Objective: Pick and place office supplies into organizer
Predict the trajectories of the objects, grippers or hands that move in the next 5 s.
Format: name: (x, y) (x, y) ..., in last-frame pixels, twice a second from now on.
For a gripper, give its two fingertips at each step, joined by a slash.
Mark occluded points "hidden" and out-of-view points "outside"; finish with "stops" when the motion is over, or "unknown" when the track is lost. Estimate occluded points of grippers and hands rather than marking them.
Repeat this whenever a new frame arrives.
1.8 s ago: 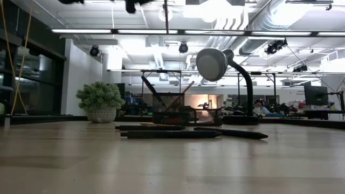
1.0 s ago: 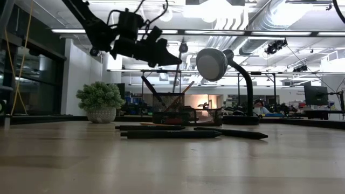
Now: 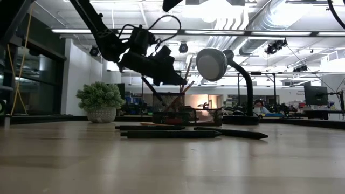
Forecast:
orange pencil: (185, 82) (178, 91) (169, 96) (164, 98) stops
robot's left gripper: (187, 82)/(187, 82) (187, 81)/(189, 80) (194, 66)/(196, 63) (187, 39)/(188, 36) (176, 43)/(175, 40) (161, 57)/(160, 55) (149, 38)/(149, 37) (110, 54)/(110, 54) (99, 61)/(99, 61) (104, 58)/(104, 58) (105, 59)/(105, 59)
robot's right gripper: (167, 10)/(167, 10) (165, 10)/(166, 10) (167, 10)/(167, 10) outside outside (234, 14)/(234, 14) (225, 43)/(225, 43) (199, 73)/(200, 74) (168, 93)/(171, 95) (170, 112)/(173, 113) (165, 115)/(168, 115)

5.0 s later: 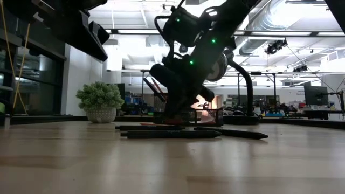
orange pencil: (160, 125) (160, 125) (159, 124) (156, 124) (152, 124) (151, 126) (151, 126) (150, 126) (150, 126) (149, 126) (139, 120)
robot's left gripper: (105, 59)/(105, 59) (114, 52)/(114, 52) (116, 50)/(116, 50) (116, 50)/(116, 50) stops
robot's right gripper: (165, 115)/(168, 115) (166, 120)/(169, 121) (173, 124)/(175, 124) (172, 127)/(174, 128) (174, 131)/(175, 131) (176, 133)/(179, 132) (169, 118)/(172, 117) (169, 122)/(173, 121) (172, 130)/(176, 130) (178, 132)/(178, 132) (161, 116)/(161, 116)

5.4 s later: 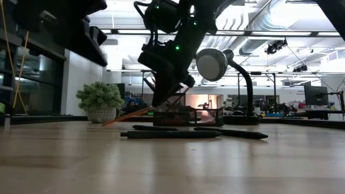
orange pencil: (131, 115) (143, 120) (154, 125) stops
robot's left gripper: (106, 65)/(106, 65) (78, 76)/(78, 76) (75, 59)/(75, 59) (85, 51)/(85, 51) (84, 52)/(84, 52) (86, 52)/(86, 52) (91, 49)/(91, 49) (93, 49)/(93, 49) (91, 52)/(91, 52) stops
robot's right gripper: (155, 105)/(155, 105) (158, 86)/(158, 86) (170, 92)/(170, 92) (177, 118)/(179, 117) (177, 116)/(182, 116) (201, 100)/(204, 101) (192, 112)/(194, 113) (188, 114)/(190, 114) (181, 116)/(183, 115) (181, 116)/(185, 116) (174, 124)/(179, 123)

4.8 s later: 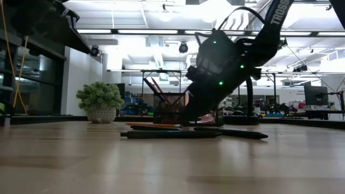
orange pencil: (154, 125) (154, 125) (154, 125) (154, 125) (154, 125) (152, 125) (150, 119) (151, 104) (155, 104) stops
robot's left gripper: (90, 52)/(90, 52) (90, 52)/(90, 52) (90, 52)/(90, 52) (90, 52)/(90, 52) (91, 52)/(91, 52) (91, 52)/(91, 52) (91, 52)/(91, 52) (92, 51)/(92, 51) (101, 43)/(101, 43) (144, 50)/(144, 50) (154, 66)/(153, 68)
robot's right gripper: (177, 120)/(181, 120) (177, 128)/(182, 127) (180, 130)/(183, 129) (178, 128)/(180, 128) (179, 130)/(181, 129) (179, 129)/(179, 129) (177, 115)/(177, 115) (176, 85)/(176, 85) (178, 81)/(178, 81) stops

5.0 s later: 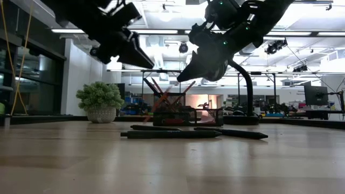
orange pencil: (157, 105) (146, 124) stops
robot's left gripper: (154, 66)/(153, 68) (159, 85)/(157, 88) (142, 87)/(143, 85) (137, 94)/(146, 84) (151, 81)/(159, 68) (153, 85)/(161, 72) (156, 76)/(164, 64) (154, 85)/(171, 78) (151, 99)/(172, 95) (142, 113)/(158, 113) (142, 119)/(159, 119)
robot's right gripper: (177, 79)/(177, 79) (176, 78)/(176, 78) (177, 80)/(178, 81) (178, 80)/(179, 82) (191, 78)/(192, 80) (225, 52)/(227, 54) (248, 44)/(249, 47) (252, 51)/(253, 52) (249, 50)/(250, 51) stops

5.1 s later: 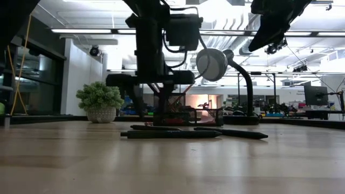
orange pencil: (164, 98) (164, 98) (164, 98) (164, 98) (171, 98) (181, 99) stops
orange pencil: (148, 124) (148, 124) (148, 124) (147, 124) (150, 122) (152, 113) (147, 88) (167, 62) (172, 58) (168, 54) (170, 65)
black mesh desk organizer: (188, 111) (188, 111) (188, 111) (188, 111) (195, 111) (204, 112) stops
robot's left gripper: (143, 120)/(160, 120) (146, 122)/(162, 122) (141, 123)/(157, 124) (142, 128)/(156, 129) (144, 128)/(146, 129) (138, 116)/(139, 116) (128, 83)/(129, 83) (150, 65)/(150, 65) (157, 57)/(157, 57) (154, 49)/(154, 49) (156, 52)/(156, 52)
robot's right gripper: (249, 49)/(249, 51) (249, 49)/(249, 51) (249, 49)/(249, 51) (249, 49)/(249, 51) (249, 49)/(249, 51) (249, 49)/(249, 51) (249, 49)/(249, 51) (249, 49)/(249, 51) (249, 49)/(249, 51) (246, 47)/(246, 49) (242, 51)/(243, 53)

